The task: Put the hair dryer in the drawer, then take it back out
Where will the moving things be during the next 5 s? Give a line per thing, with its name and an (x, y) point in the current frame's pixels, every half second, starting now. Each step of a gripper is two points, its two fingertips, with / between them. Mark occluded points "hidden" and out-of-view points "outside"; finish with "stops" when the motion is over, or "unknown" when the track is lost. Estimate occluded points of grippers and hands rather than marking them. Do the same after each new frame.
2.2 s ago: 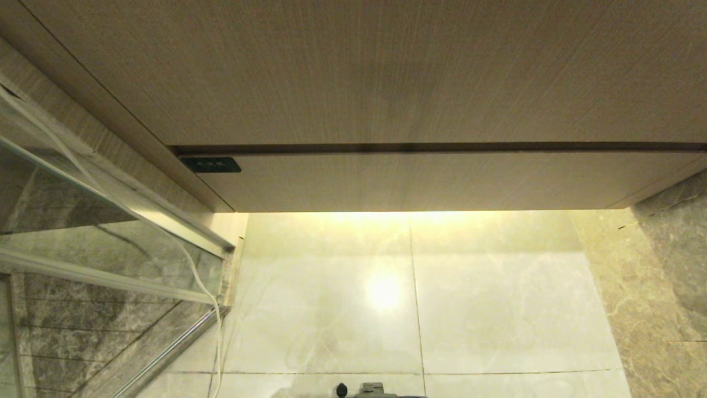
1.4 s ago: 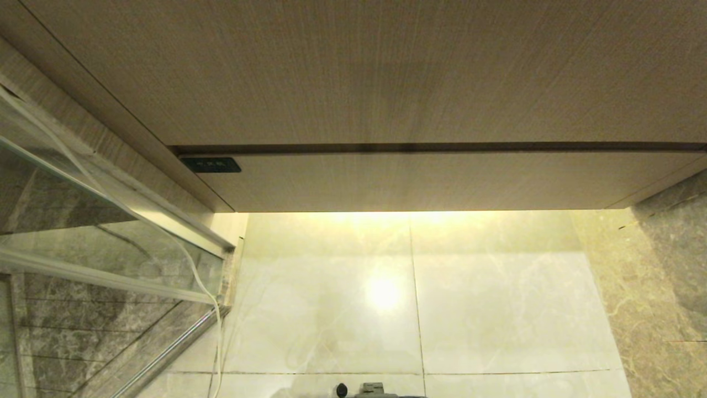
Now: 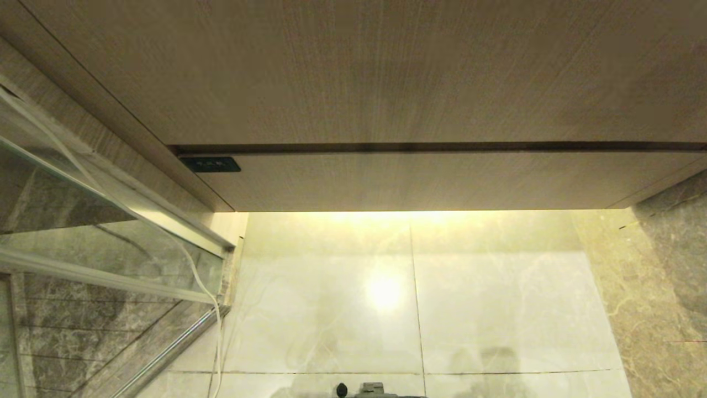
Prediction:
robot's right gripper: outside (678, 334)/(677, 331) (614, 265)/(613, 262) (574, 246)/(570, 227) (539, 238)/(531, 188) (508, 219)/(510, 163) (501, 216)/(509, 157) (522, 220)/(533, 161) (534, 223)/(547, 160) (523, 227)/(534, 163) (510, 217)/(525, 155)

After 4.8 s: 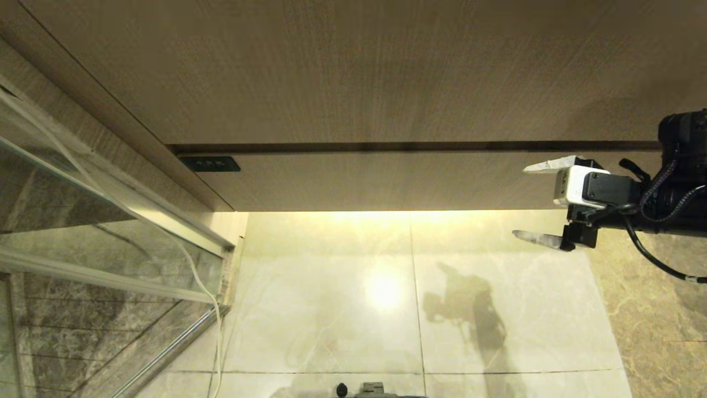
light wooden drawer: (431, 180) (431, 180) (431, 180) (431, 180) (431, 180) (431, 181) (431, 194) (432, 211) (434, 223) (436, 236) (438, 252)
robot's right gripper: (514, 224)/(527, 161) (505, 212)/(520, 151) (494, 199)/(512, 142) (487, 193)/(505, 138) (482, 188)/(502, 136) (478, 203)/(495, 152) (482, 227)/(497, 177) (496, 244)/(509, 192) (543, 287)/(551, 226) (640, 335)/(654, 257) outside

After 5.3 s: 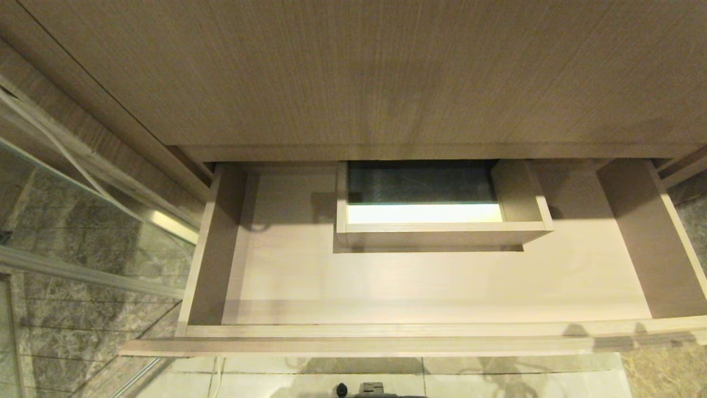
light wooden drawer: (439, 261) (440, 279) stops

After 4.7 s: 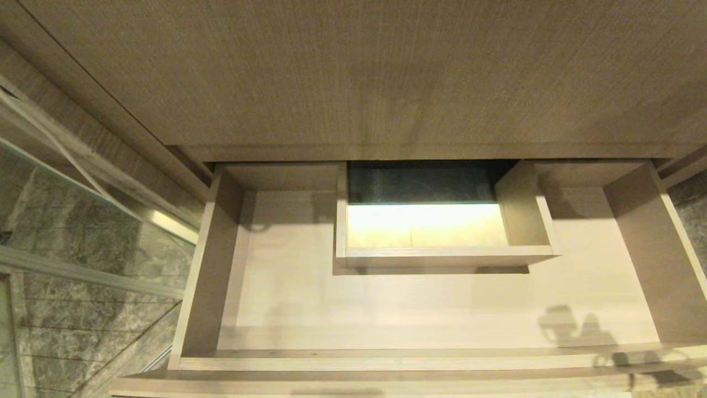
light wooden drawer: (441, 284) (441, 284) (441, 284) (441, 284) (441, 285) (441, 287) (441, 290) (438, 294) (434, 299) (429, 301) (425, 303)

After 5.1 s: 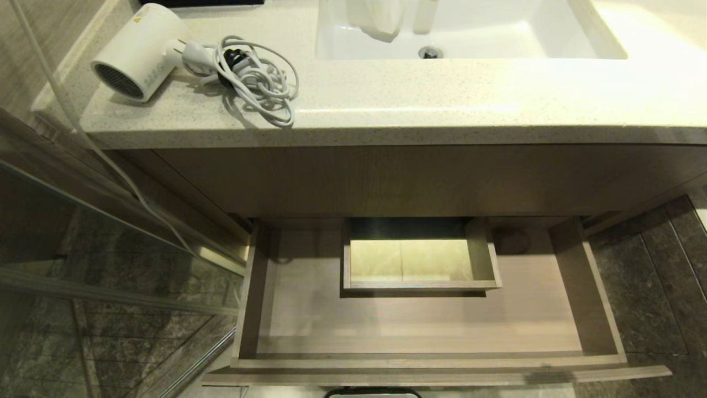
light wooden drawer: (424, 303) (424, 303) (424, 303) (424, 303) (423, 303) (422, 304) (422, 306) (424, 317) (428, 334) (428, 345) (429, 347)

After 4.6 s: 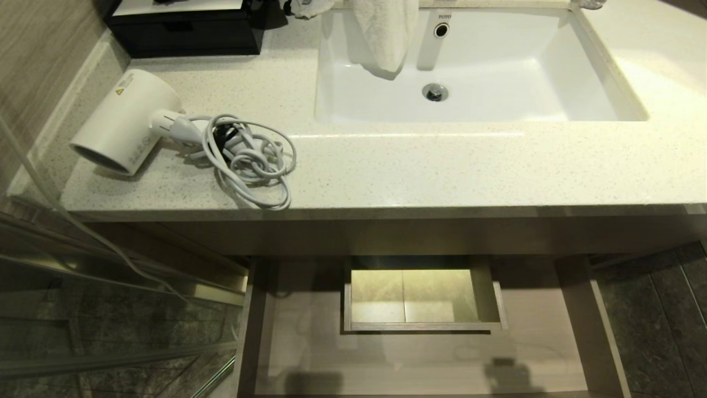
light wooden drawer: (429, 347) (429, 347) (429, 347) (429, 350) (430, 359) (432, 368) stops

